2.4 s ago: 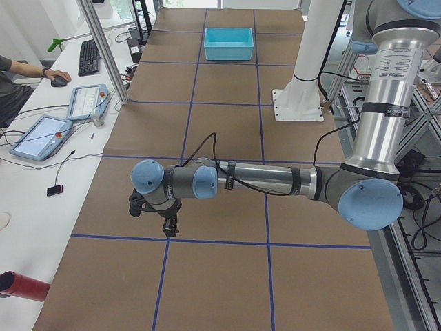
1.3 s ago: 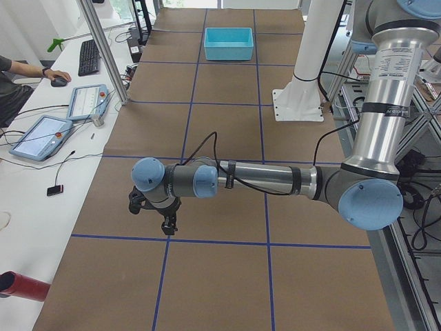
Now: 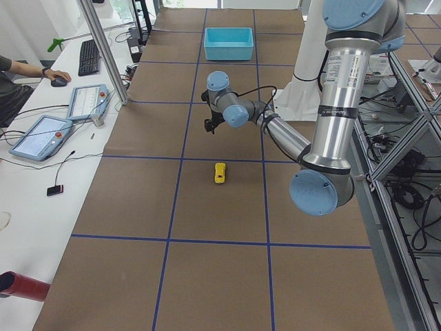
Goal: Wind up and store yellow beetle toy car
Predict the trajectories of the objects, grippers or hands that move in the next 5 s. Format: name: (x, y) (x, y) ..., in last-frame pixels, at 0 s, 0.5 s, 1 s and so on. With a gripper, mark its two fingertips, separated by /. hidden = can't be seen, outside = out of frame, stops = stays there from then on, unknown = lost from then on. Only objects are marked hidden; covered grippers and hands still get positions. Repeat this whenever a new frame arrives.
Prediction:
yellow beetle toy car: (220, 172) (220, 172) (220, 172) (220, 172) (220, 172) (220, 172) (219, 168) (217, 162) (214, 153) (208, 135) (208, 133)
robot's left gripper: (213, 133)/(230, 126) (228, 133)/(246, 129) (222, 151)/(240, 151) (214, 161)/(233, 163) (209, 167)/(228, 169) (209, 172)/(227, 173) (210, 173)/(227, 174) (213, 171)/(222, 172) (210, 152)/(219, 153) (204, 134)/(212, 135) (207, 132)/(215, 133)

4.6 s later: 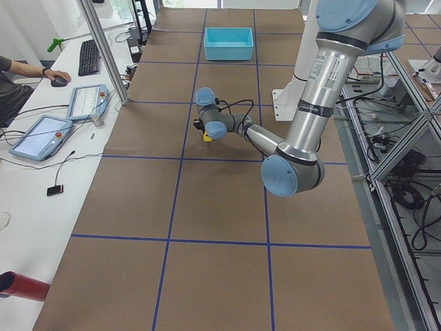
yellow beetle toy car: (207, 133) (209, 133) (209, 134) (209, 138) hidden hidden hidden hidden (223, 89) stops
robot's left gripper: (205, 133)/(213, 134) (207, 133)/(215, 133) (207, 134)/(215, 135) (206, 138)/(214, 139) (205, 143)/(213, 144) (201, 145)/(213, 146) (194, 145)/(211, 147) (180, 152)/(198, 152) (163, 181)/(183, 174) (162, 225)/(181, 208) (178, 239)/(182, 214)

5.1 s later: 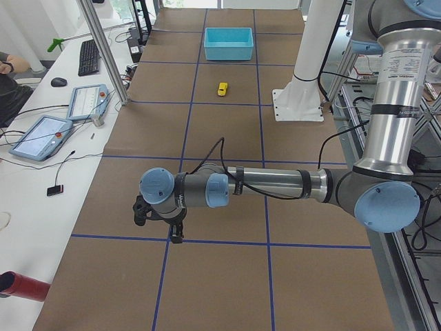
robot's left gripper: (180, 237)/(182, 212) (186, 233)/(185, 208) (192, 232)/(192, 206) (203, 243)/(201, 217) (204, 245)/(202, 219) (204, 245)/(202, 220) (205, 246)/(203, 221) (205, 248)/(203, 222) stops
robot's right gripper: (224, 3)/outside (218, 11)/(215, 5) (214, 22)/(208, 16) (215, 34)/(207, 31) (220, 49)/(209, 47) (224, 65)/(210, 62) (228, 79)/(215, 77) (231, 86)/(218, 84) (228, 86)/(216, 83) stops

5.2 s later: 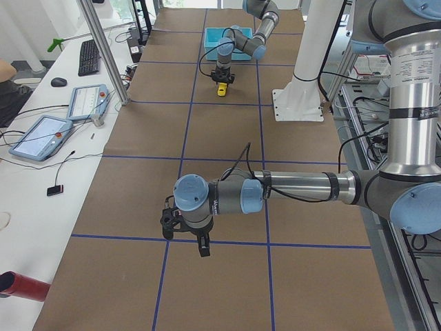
yellow beetle toy car: (222, 89) (222, 88) (222, 76) (223, 58) (223, 40) (227, 35) (228, 39) (227, 43) stops
robot's right gripper: (227, 89)/(216, 87) (226, 89)/(218, 87) (225, 76)/(217, 74) (228, 56)/(220, 53) (227, 41)/(220, 40) (231, 36)/(224, 35) (235, 37)/(224, 35) (233, 35)/(221, 33) (221, 18)/(212, 14) (216, 11)/(216, 5) (220, 9)/(222, 3)

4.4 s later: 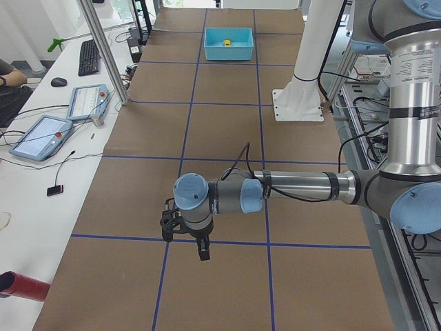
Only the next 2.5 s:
robot's right gripper: (216, 11)/(215, 5) (219, 10)/(222, 3) stops

